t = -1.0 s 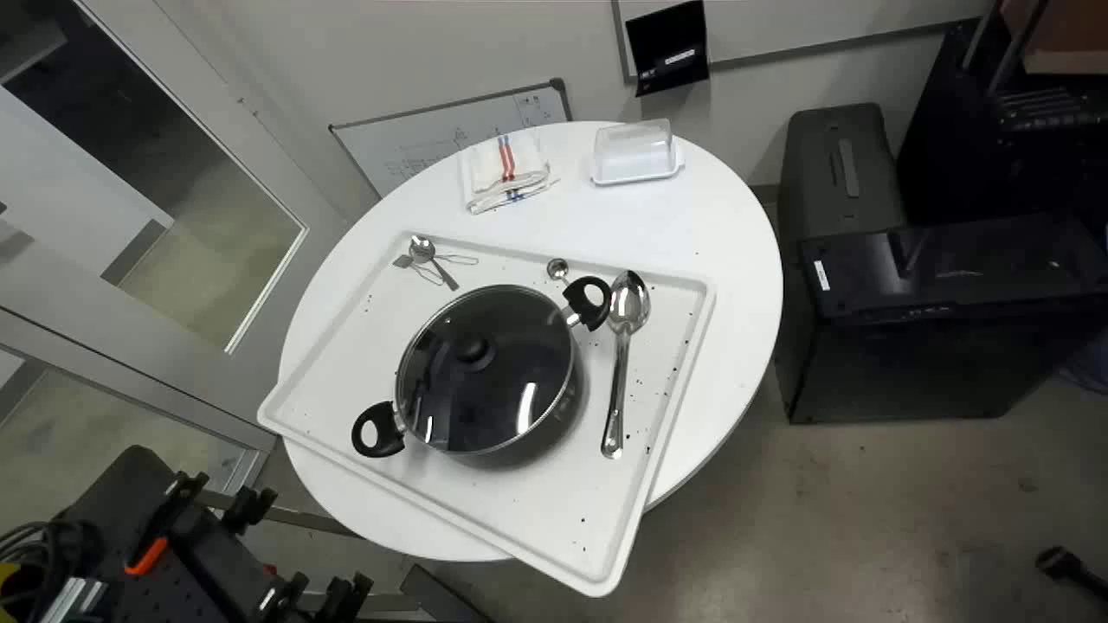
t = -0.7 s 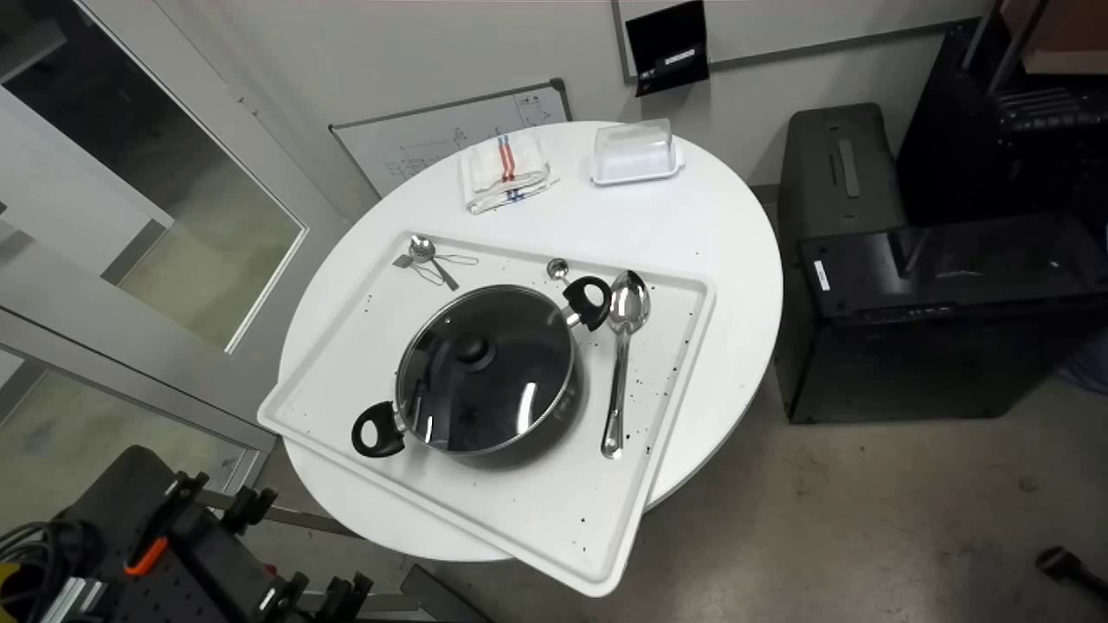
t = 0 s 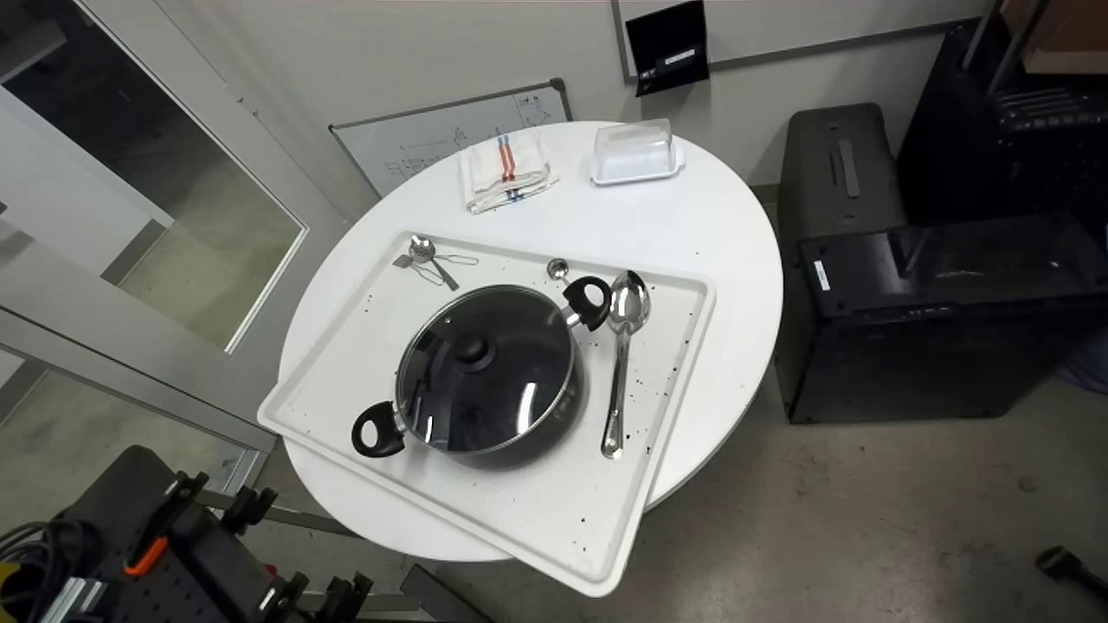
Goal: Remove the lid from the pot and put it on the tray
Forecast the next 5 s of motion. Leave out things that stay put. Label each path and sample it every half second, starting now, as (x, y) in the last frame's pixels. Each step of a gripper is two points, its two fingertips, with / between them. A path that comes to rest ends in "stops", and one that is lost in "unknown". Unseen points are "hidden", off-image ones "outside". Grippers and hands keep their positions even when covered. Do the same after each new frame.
gripper: outside outside (162, 219)/(127, 190) (305, 258)/(260, 227) (393, 299)/(348, 266) (449, 343)/(405, 309) (478, 361)/(435, 328) (490, 368)/(448, 337) (493, 367)/(453, 339) (486, 359)/(464, 344) (485, 358)/(462, 343)

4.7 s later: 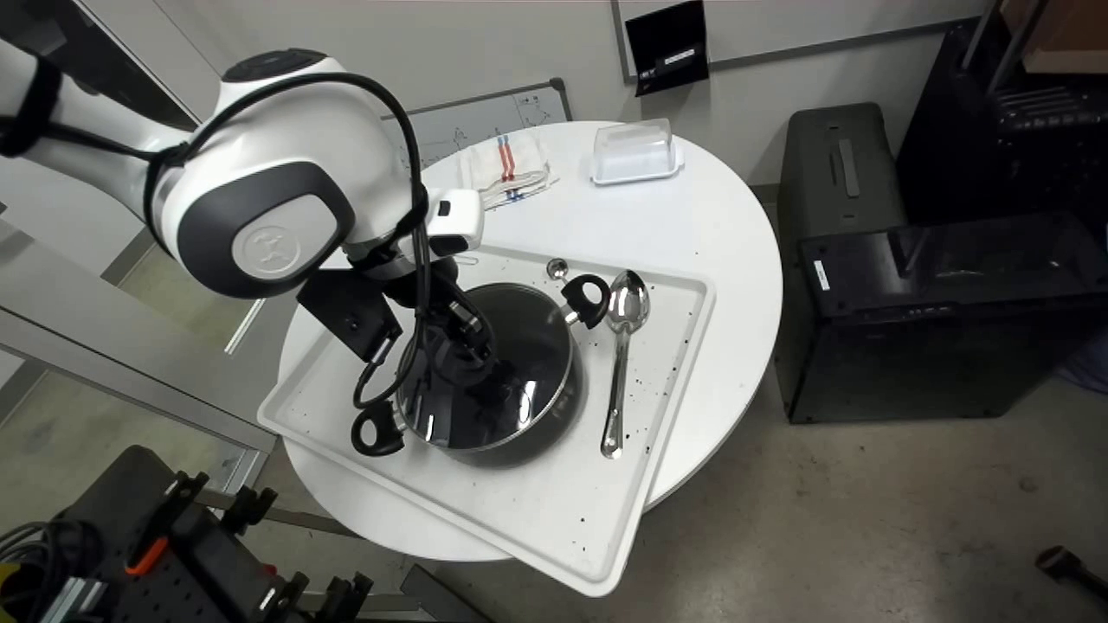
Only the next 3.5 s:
glass lid with black knob: (485, 365) (480, 357) (438, 345) (393, 333) (346, 323) (347, 332) (371, 347) (390, 358)
gripper: (486, 359)/(464, 344) (481, 350)/(457, 335) (451, 330)/(426, 317) (398, 319)/(372, 313) (344, 306)/(320, 307) (337, 313)/(314, 316) (372, 331)/(349, 334) (395, 351)/(372, 352)

